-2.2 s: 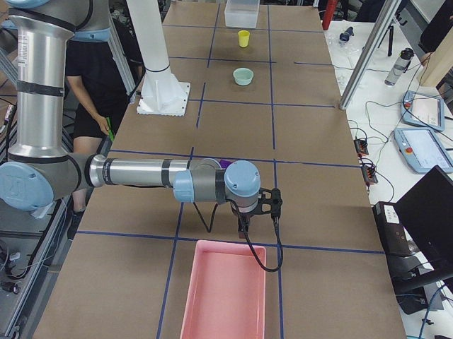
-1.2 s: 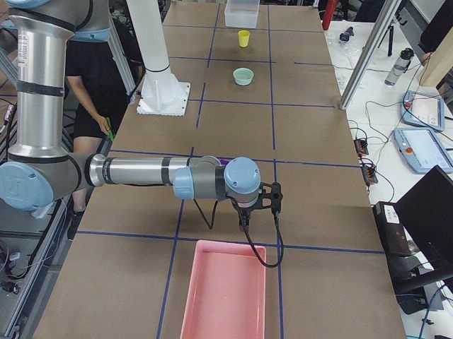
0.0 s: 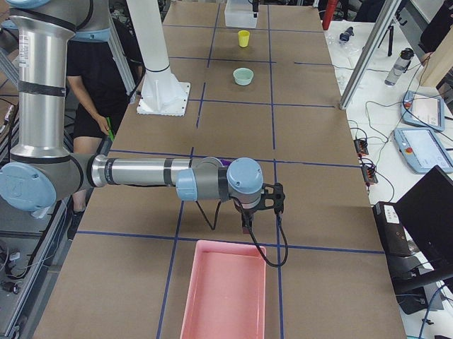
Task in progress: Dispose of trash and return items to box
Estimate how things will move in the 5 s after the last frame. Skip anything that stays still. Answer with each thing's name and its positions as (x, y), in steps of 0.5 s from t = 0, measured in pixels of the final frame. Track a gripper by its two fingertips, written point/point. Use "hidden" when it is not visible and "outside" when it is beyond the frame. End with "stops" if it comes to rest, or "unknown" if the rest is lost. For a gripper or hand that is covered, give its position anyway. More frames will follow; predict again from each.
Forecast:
yellow cup: (243, 39) (243, 39) (244, 39) (245, 35) (247, 31) (249, 26) (252, 21) (254, 15) (256, 9) (258, 4) hidden
robot's left gripper: (251, 18)/(249, 23) (246, 25)/(245, 31) (245, 29)/(244, 34) (245, 34)/(245, 35) (246, 30)/(246, 30) (249, 22)/(249, 22) (252, 16)/(252, 16) (256, 7)/(256, 7) (259, 1)/(259, 1) outside outside
robot's right gripper: (249, 201)/(249, 227) (251, 199)/(251, 225) (252, 198)/(252, 223) (254, 196)/(253, 221) (253, 183)/(252, 206) (253, 174)/(251, 195) (248, 166)/(246, 184) (240, 165)/(240, 181) (238, 165)/(238, 181) (237, 174)/(237, 177) (236, 171)/(236, 172)

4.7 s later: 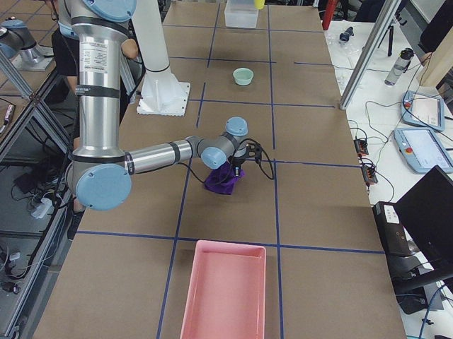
yellow cup: (259, 1) hidden hidden (247, 2) (246, 9) (244, 13) (244, 14) (243, 16) (243, 16) (243, 16) hidden
purple cloth: (223, 177) (224, 175) (234, 165) (242, 157) (243, 153) (244, 152) (245, 152) (245, 152) (245, 173) (244, 210) (240, 244)
robot's left gripper: outside outside outside outside (246, 5)/(246, 5) (245, 9)/(245, 9) (246, 6)/(244, 10) outside/(243, 5) outside outside (265, 8)/(265, 14)
robot's right gripper: (237, 175)/(237, 176) (237, 168)/(237, 169) (245, 160)/(245, 161) (246, 147)/(246, 149) (247, 143)/(247, 144) (248, 140)/(248, 141) (249, 139)/(249, 140) (249, 139)/(249, 140) (251, 154)/(251, 155) (250, 198)/(250, 200) (240, 243)/(240, 245)

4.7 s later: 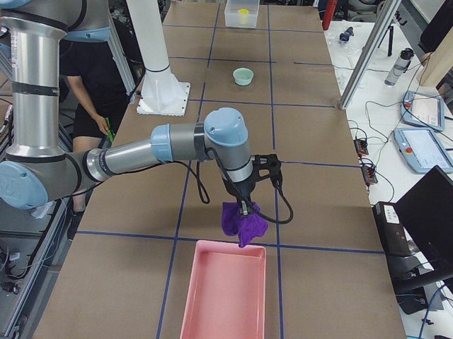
mint green bowl: (243, 76) (243, 76) (243, 76) (243, 76) (243, 76) (242, 76) (246, 66) (254, 45) (258, 26) (262, 6) (257, 3)
purple cloth: (243, 223) (237, 256) (231, 289) (229, 304) stops
robot's left gripper: outside (261, 17)/(261, 22) (253, 35)/(253, 40) (243, 55)/(244, 61) (240, 66)/(241, 72) (240, 70)/(241, 72) (240, 65)/(240, 65) (254, 39)/(254, 40) (260, 16)/(260, 16) outside outside
robot's right gripper: (247, 217)/(247, 219) (236, 254)/(237, 256) (235, 280)/(236, 282) (239, 267)/(240, 294) (246, 247)/(247, 277) (250, 231)/(251, 260) (254, 222)/(254, 249) (254, 215)/(255, 242) (252, 209)/(253, 236) (258, 195)/(258, 220) (258, 190)/(258, 214)

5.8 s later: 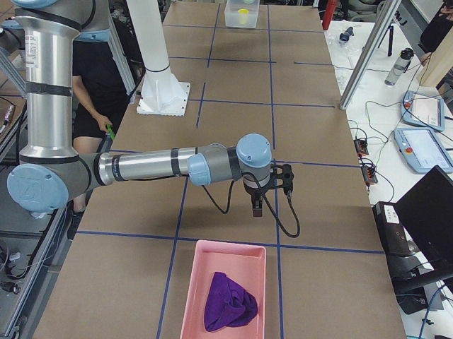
robot's right gripper: (258, 188)/(259, 212) (258, 188)/(259, 212) (259, 187)/(260, 211) (259, 185)/(260, 209) (258, 187)/(259, 211) (256, 190)/(257, 214) (254, 193)/(254, 217) (252, 195)/(252, 220) (251, 199)/(250, 224) stops

